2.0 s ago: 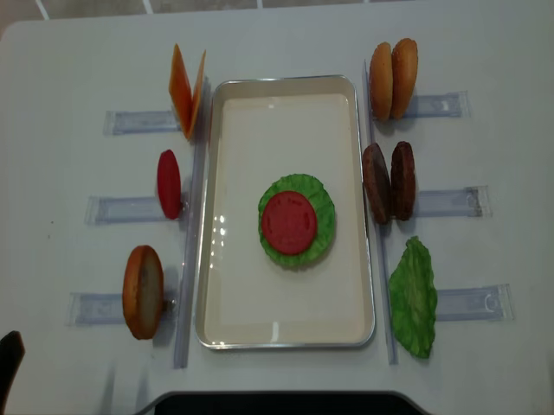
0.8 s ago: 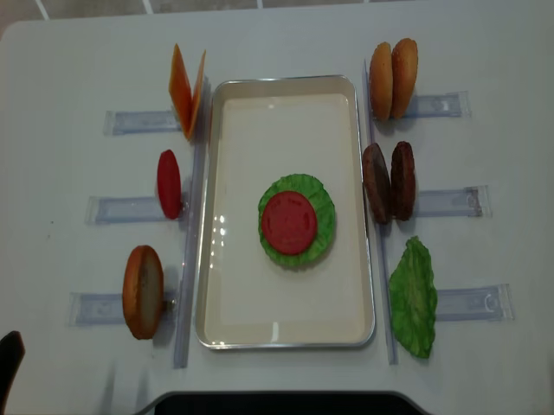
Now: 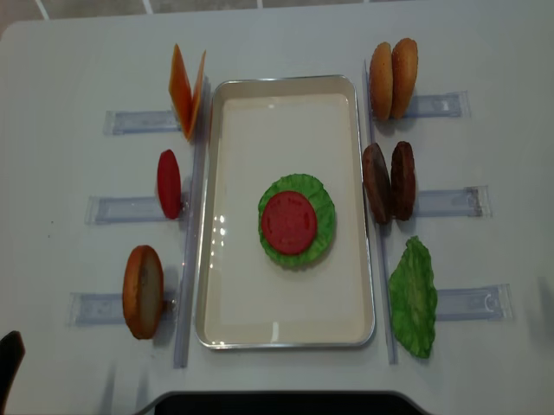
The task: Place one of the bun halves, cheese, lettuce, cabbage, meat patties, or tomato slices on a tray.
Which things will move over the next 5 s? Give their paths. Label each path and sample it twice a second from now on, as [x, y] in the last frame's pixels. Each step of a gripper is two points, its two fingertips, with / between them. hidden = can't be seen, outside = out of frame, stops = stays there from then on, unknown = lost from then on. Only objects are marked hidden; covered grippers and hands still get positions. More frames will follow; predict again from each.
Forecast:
brown meat patty: [377, 183] [377, 183] [377, 183] [377, 183] [377, 183] [377, 183] [377, 183] [381, 183] [378, 152] [336, 150] [280, 166]
right gripper: outside outside [433, 106]/[499, 94] [374, 142]/[442, 127] [335, 171]/[402, 153] [349, 176]/[412, 159] [346, 175]/[402, 161] [362, 181]/[389, 175] [365, 148]/[384, 144] [322, 139]/[340, 139] [264, 153]/[279, 158]

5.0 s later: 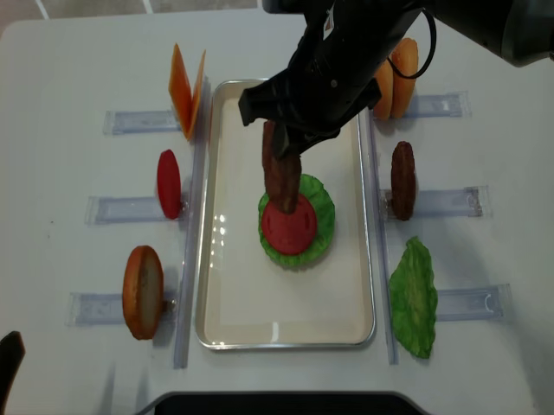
brown meat patty: [281, 166] [271, 176] [273, 195] [275, 208] [276, 211] [295, 211] stops
right gripper: [266, 152]/[280, 157] [256, 164]/[271, 169] [260, 182]/[274, 188] [261, 195]/[276, 200] [261, 198]/[277, 203] [288, 195]/[338, 179] [350, 153]/[406, 143] [413, 112]/[474, 106] [475, 70]/[542, 70] outside outside

